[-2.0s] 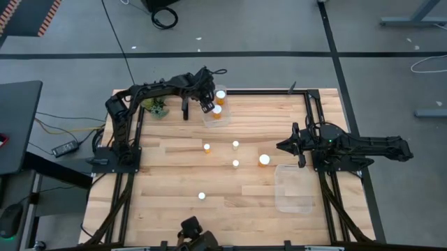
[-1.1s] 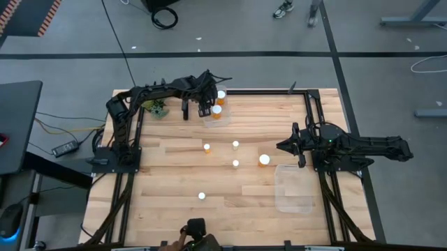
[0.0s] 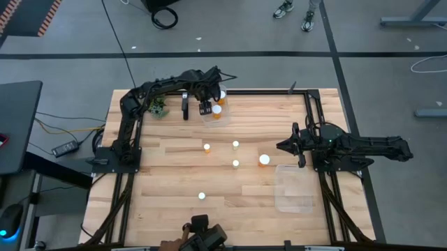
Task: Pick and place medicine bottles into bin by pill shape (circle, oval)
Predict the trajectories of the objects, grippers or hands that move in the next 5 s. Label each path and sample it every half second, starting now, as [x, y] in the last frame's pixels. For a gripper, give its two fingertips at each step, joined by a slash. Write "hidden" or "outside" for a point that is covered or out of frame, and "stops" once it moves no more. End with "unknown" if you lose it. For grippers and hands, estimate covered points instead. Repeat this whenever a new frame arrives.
robot's left gripper: [206, 98]/[208, 107] [206, 97]/[208, 107] [206, 91]/[209, 105] [218, 96]/[220, 109] [224, 112]/[224, 123] [219, 138]/[218, 146] [211, 145]/[211, 153] [199, 145]/[199, 153] [193, 144]/[193, 152] [185, 142]/[185, 150] [179, 141]/[179, 149]
robot's right gripper: [276, 147]/[276, 145] [276, 147]/[276, 145] [276, 147]/[276, 145] [276, 147]/[276, 145] [276, 147]/[276, 145] [276, 146]/[276, 144] [280, 135]/[280, 133] [263, 139]/[263, 136] [254, 149]/[256, 139] [254, 156]/[256, 145] [256, 160]/[258, 148]

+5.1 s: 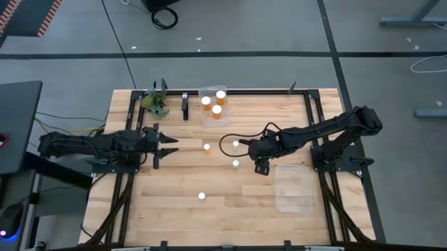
robot's right gripper: [256, 160]/[258, 149] [257, 163]/[260, 152] [260, 165]/[264, 154] [262, 165]/[265, 155] [257, 158]/[260, 149] [248, 143]/[252, 134] [239, 133]/[242, 124] [235, 124]/[238, 114] [233, 122]/[236, 112] [233, 114]/[235, 105] [234, 111]/[236, 101]

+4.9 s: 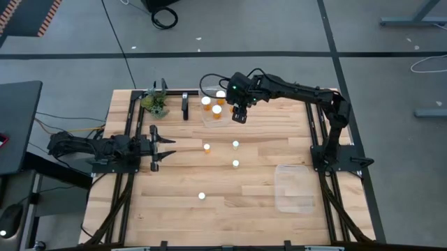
large orange pill bottle with white cap: [233, 107] [233, 107] [233, 107] [233, 107] [233, 106] [230, 103] [223, 99] [223, 98] [223, 98] [224, 101] [224, 106]
robot's right gripper: [234, 111]/[236, 101] [234, 111]/[236, 101] [234, 111]/[236, 101] [234, 111]/[236, 101] [234, 111]/[236, 101] [228, 106]/[231, 96] [222, 103]/[224, 93] [222, 102]/[224, 92] [222, 102]/[224, 92] [221, 105]/[223, 95] [225, 113]/[226, 104]

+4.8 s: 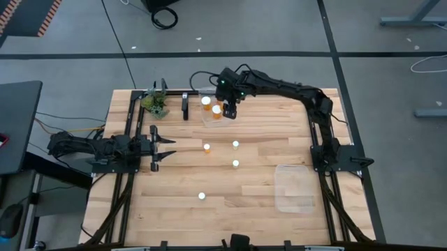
robot's right gripper: [224, 109]/[225, 100] [225, 115]/[226, 106] [222, 114]/[224, 105] [222, 112]/[224, 103] [216, 91]/[219, 82] [213, 101]/[216, 93] [219, 102]/[222, 94] [219, 110]/[221, 102] stops

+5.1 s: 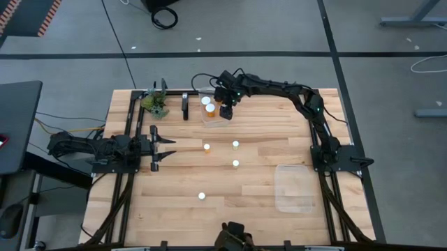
robot's right gripper: [220, 113]/[222, 104] [217, 108]/[219, 98] [210, 106]/[211, 95] [204, 134]/[202, 121] [220, 152]/[218, 140] [227, 160]/[226, 148] [230, 169]/[229, 156] [232, 175]/[229, 161] [236, 182]/[234, 168] [261, 175]/[263, 162] [279, 172]/[281, 160]

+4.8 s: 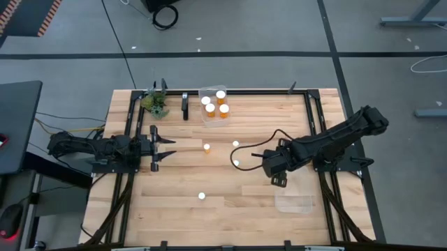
clear plastic bin: [293, 189] [291, 184] [289, 179] [287, 174] [282, 166] [282, 163] stops
robot's right gripper: [274, 172]/[276, 159] [285, 171]/[286, 158] [284, 164]/[283, 152] [277, 155]/[276, 143] [274, 147]/[275, 136] [273, 142]/[277, 131] [271, 140]/[275, 129] [257, 137]/[261, 126] [251, 143]/[255, 131] [248, 148]/[252, 136] [243, 159]/[246, 147]

